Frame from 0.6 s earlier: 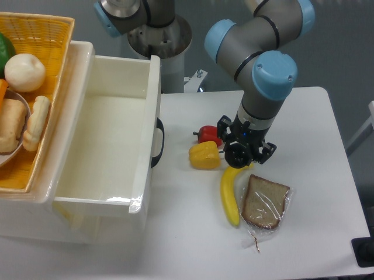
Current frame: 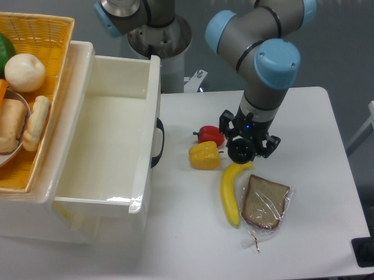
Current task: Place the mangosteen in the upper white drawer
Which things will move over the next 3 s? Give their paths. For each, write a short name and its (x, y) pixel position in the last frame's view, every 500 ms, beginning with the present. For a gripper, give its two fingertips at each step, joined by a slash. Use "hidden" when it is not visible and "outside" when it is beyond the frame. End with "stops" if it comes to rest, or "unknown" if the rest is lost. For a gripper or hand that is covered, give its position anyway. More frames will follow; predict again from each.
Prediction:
dark purple mangosteen: (241, 151) (222, 133) (204, 115) (177, 105) (137, 103) (129, 126) (129, 155)
gripper: (251, 159)/(229, 146) (250, 141)/(224, 132) (231, 121)/(202, 115) (183, 105)/(153, 96) (151, 109)/(122, 99) (136, 114)/(107, 103) (140, 113)/(101, 96)

